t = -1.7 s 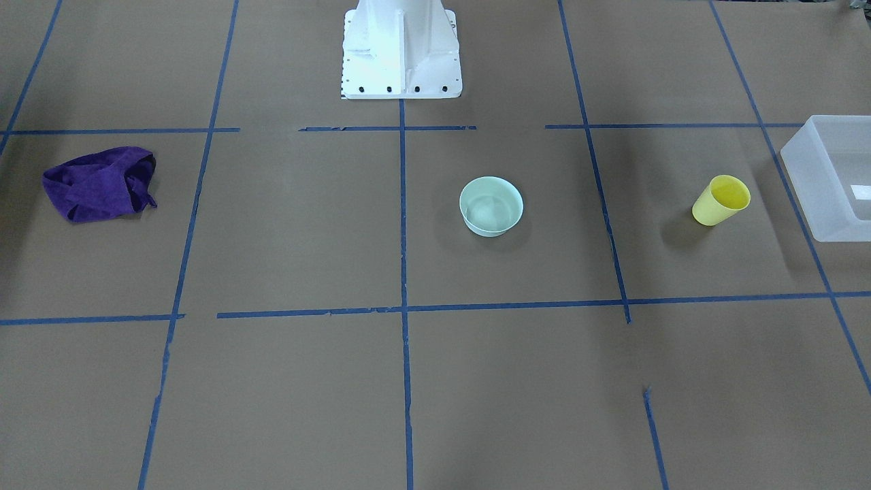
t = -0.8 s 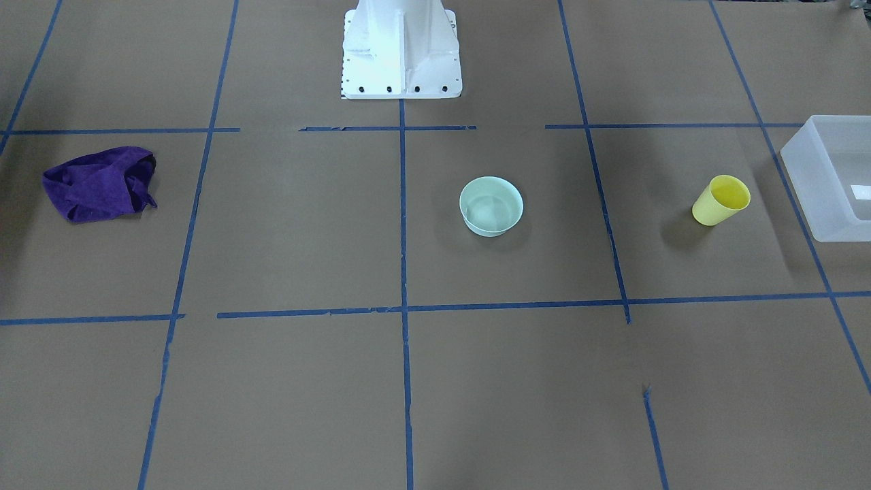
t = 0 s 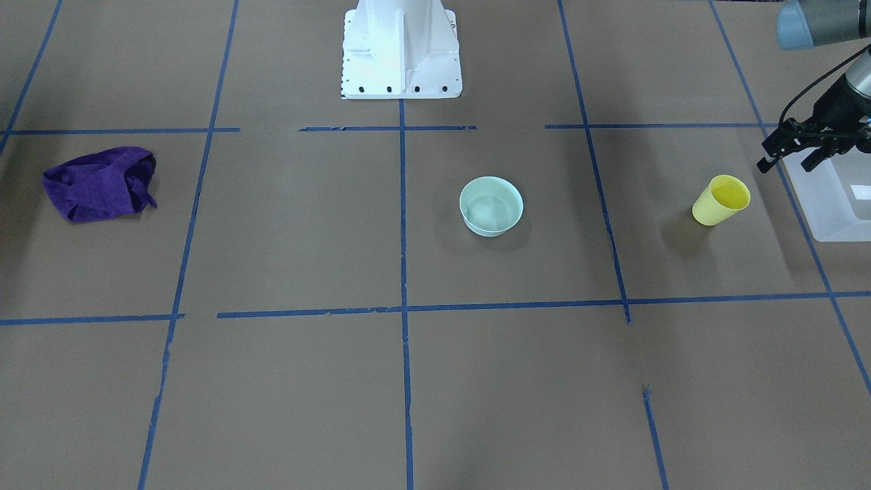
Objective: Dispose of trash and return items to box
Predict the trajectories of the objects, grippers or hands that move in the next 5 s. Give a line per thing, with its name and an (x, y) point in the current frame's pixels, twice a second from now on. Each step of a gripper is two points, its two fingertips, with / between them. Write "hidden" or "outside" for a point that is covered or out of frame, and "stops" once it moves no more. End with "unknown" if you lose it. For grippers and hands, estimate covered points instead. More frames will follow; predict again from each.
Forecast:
yellow cup: (720, 200) (720, 200) (720, 200) (719, 200) (717, 200) (746, 200) (778, 199) hidden hidden hidden hidden
robot's left gripper: (802, 170)/(761, 171) (778, 183)/(739, 184) (766, 193)/(727, 195) (756, 197)/(724, 198) (735, 202)/(725, 203) (728, 196)/(727, 196) (777, 194)/(775, 194) outside outside outside outside
robot's right gripper: outside outside outside outside outside outside outside outside (7, 189)/outside (102, 180)/(47, 189) (135, 170)/(84, 182)

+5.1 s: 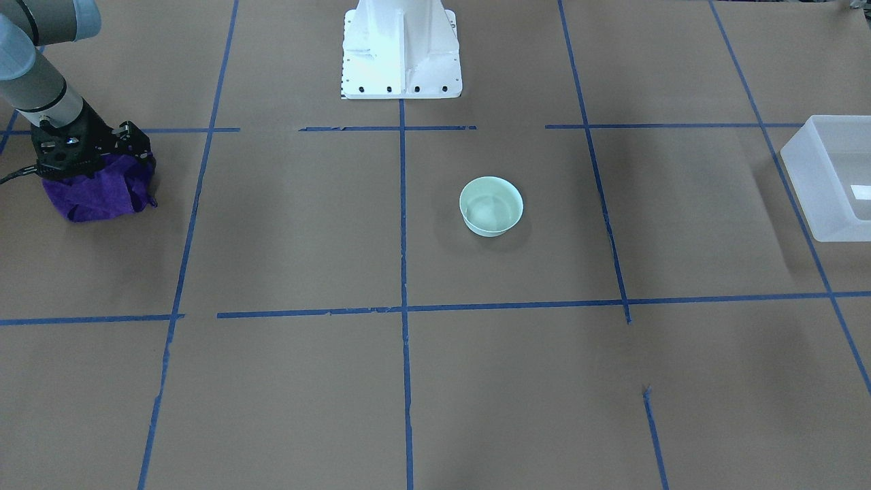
purple cloth: (101, 184) (104, 185) (107, 186) (103, 183) (82, 175) (48, 165) (26, 158) (17, 160) (4, 170) hidden hidden
robot's left gripper: outside outside outside outside outside outside outside/(870, 178) outside/(862, 179) outside/(868, 173) outside outside
robot's right gripper: (135, 171)/(84, 182) (131, 174)/(82, 184) (119, 179)/(112, 181) (96, 175)/(92, 176) (54, 151)/(51, 152) (3, 131)/outside outside outside outside outside outside

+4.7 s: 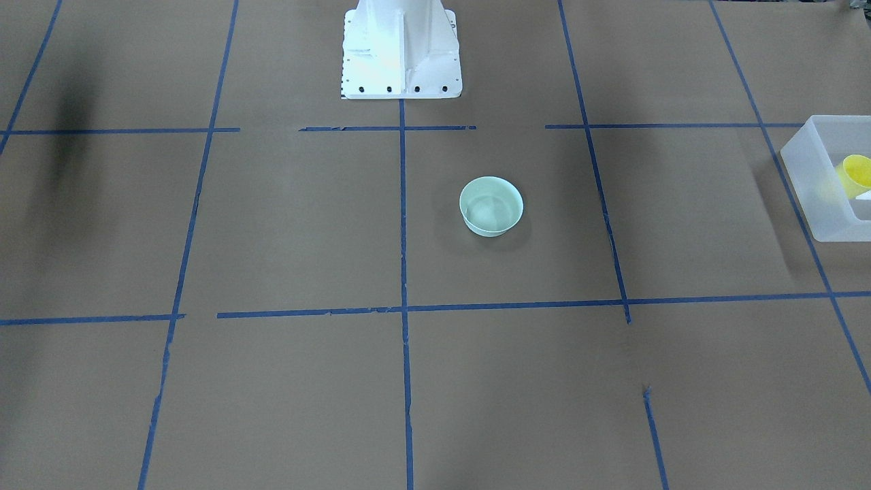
pale green bowl: (491, 206) (491, 206) (491, 206) (491, 206) (491, 206) (491, 206) (491, 206) (490, 198) (489, 186) (547, 193) (597, 201)
robot's left gripper: outside outside/(846, 164) (767, 181)/(723, 170) (682, 185)/(642, 177) (606, 186)/(567, 184) (546, 194)/(505, 198) (529, 196)/(493, 202) (516, 201)/(500, 204) (507, 190)/(506, 190) (555, 191)/(554, 191) (677, 206)/(676, 207)

